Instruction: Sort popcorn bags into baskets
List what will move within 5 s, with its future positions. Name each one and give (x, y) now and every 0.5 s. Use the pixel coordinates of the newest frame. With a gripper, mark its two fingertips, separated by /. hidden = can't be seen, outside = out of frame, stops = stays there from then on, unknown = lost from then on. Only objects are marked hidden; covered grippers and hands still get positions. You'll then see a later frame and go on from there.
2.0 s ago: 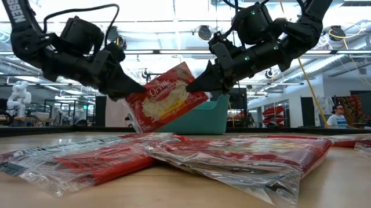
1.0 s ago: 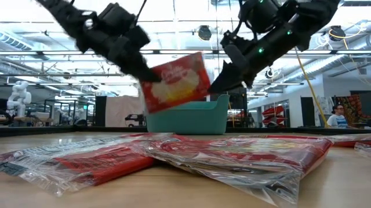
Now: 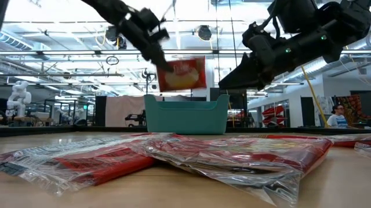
red popcorn bag: (182, 75) (181, 99) (181, 102) (181, 104) (180, 106) hidden hidden hidden hidden hidden hidden
robot's left gripper: (172, 71)/(172, 71) (173, 95)/(173, 95) (176, 80)/(176, 79) (172, 98)/(172, 98) (172, 100)/(174, 99) (182, 97)/(183, 98) (186, 108)/(186, 108) (190, 114)/(191, 115) (191, 92)/(191, 92) (183, 73)/(183, 71) (162, 72)/(160, 70)
robot's right gripper: (220, 86)/(221, 88) (220, 87)/(221, 88) (220, 87)/(221, 88) (220, 86)/(221, 88) (220, 86)/(221, 88) (220, 86)/(221, 88) (220, 86)/(221, 87) (219, 86)/(221, 87) (220, 87)/(221, 88) (232, 94)/(232, 96) (279, 94)/(278, 98)

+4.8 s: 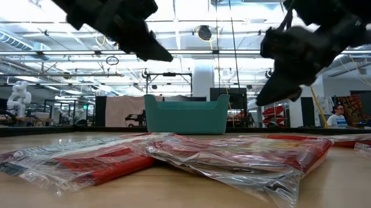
red popcorn bag: (350, 140) (350, 140) (350, 140) (350, 140) (317, 135) (303, 136) (301, 137) (300, 137) (289, 136) (274, 135) (269, 136)
robot's left gripper: (171, 61)/(169, 59) (159, 72)/(157, 70) (163, 69)/(161, 67) (165, 72)/(164, 70) (169, 68)/(169, 66) (175, 77)/(175, 76) (182, 85)/(182, 84) (181, 85)/(182, 84) (181, 86)/(181, 85) (186, 100)/(187, 99) (189, 107)/(191, 106)
robot's right gripper: (259, 101)/(259, 104) (350, 94)/(345, 98) outside (345, 142)/(333, 137) (283, 125)/(283, 125) (246, 111)/(246, 111) (248, 113)/(248, 114) (252, 134)/(251, 136) (255, 139)/(254, 139) (233, 113)/(233, 113) (259, 114)/(259, 114)

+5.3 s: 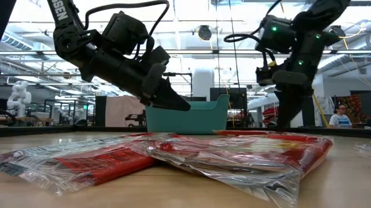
red popcorn bag: (267, 136) (269, 136) (270, 136) (270, 136) (271, 136) (271, 136) (262, 129) (263, 119) (260, 115) (256, 109) (217, 100)
robot's left gripper: (188, 109)/(190, 108) (189, 108)/(190, 107) (192, 103)/(193, 102) (219, 77)/(221, 75) (230, 125)/(232, 125) (208, 139)/(210, 139) (215, 137)/(217, 136) (226, 122)/(230, 115) (231, 111)/(240, 100) (238, 98)/(239, 97) (196, 81)/(196, 81)
robot's right gripper: (280, 127)/(281, 127) (240, 116)/(241, 117) (239, 106)/(240, 106) (237, 122)/(240, 125) (241, 131)/(242, 135) (242, 133)/(242, 133) (239, 113)/(239, 113) (245, 92)/(245, 92) (242, 87)/(242, 87) (239, 77)/(239, 77) (232, 54)/(233, 58)

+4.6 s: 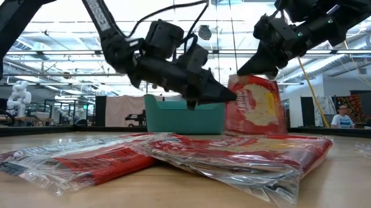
red popcorn bag: (255, 107) (208, 98) (177, 95) (171, 101) (165, 108) (167, 110) (170, 112) (171, 90) (173, 61) (178, 52) (183, 74)
robot's left gripper: (235, 97)/(235, 96) (186, 78)/(186, 78) (167, 84)/(166, 84) (164, 84)/(164, 85) (161, 87)/(160, 87) (139, 110)/(137, 112) (146, 116)/(145, 117) (149, 102)/(149, 102) (151, 65)/(151, 65) (161, 51)/(161, 51) (167, 81)/(167, 81)
robot's right gripper: (238, 73)/(238, 73) (226, 50)/(227, 56) (180, 65)/(184, 73) (178, 82)/(180, 84) (186, 95)/(186, 95) (194, 105)/(194, 105) (194, 104)/(194, 104) (205, 96)/(206, 96) (224, 85)/(226, 87) (232, 83)/(232, 87) (230, 79)/(231, 83)

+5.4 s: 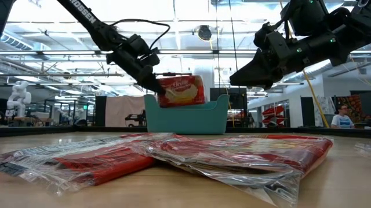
red popcorn bag: (181, 91) (182, 95) (182, 104) hidden hidden hidden hidden hidden hidden hidden hidden
red popcorn bag: (90, 159) (90, 159) (90, 159) (90, 159) (90, 159) (90, 159) (90, 159) (90, 159) (101, 152) (129, 134) (157, 115)
robot's left gripper: (165, 93)/(165, 93) (165, 97)/(166, 97) (163, 99)/(164, 99) (166, 93)/(168, 93) (157, 81)/(159, 80) (139, 82)/(138, 81) (105, 71)/(95, 68) (64, 69)/outside (53, 123)/outside (74, 164)/(31, 182) (124, 108)/(124, 108)
robot's right gripper: (230, 79)/(231, 83) (230, 79)/(231, 83) (230, 79)/(231, 83) (230, 79)/(231, 83) (230, 79)/(231, 83) (230, 78)/(232, 83) (229, 80)/(233, 86) (217, 80)/(220, 87) (221, 72)/(223, 81) (223, 74)/(225, 82) (219, 65)/(221, 73)

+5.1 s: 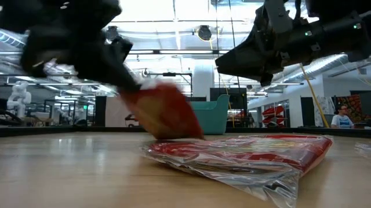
red popcorn bag: (162, 112) (168, 89) (168, 79) (170, 61) (175, 37) (180, 13) (183, 5) (184, 9) (185, 13) (188, 34) (192, 59)
robot's left gripper: (137, 90)/(137, 90) (152, 64)/(152, 64) (158, 54)/(158, 54) (155, 25)/(155, 25) outside outside outside outside outside (141, 48)/(140, 39) (150, 44)/(148, 36)
robot's right gripper: (217, 65)/(219, 72) (193, 59)/(198, 62) (193, 67)/(197, 68) (200, 74)/(204, 76) (198, 57)/(202, 62) (190, 27)/(193, 33) (193, 8)/(195, 14) outside (201, 2)/(201, 3) (210, 34)/(210, 35) (206, 61)/(206, 61)

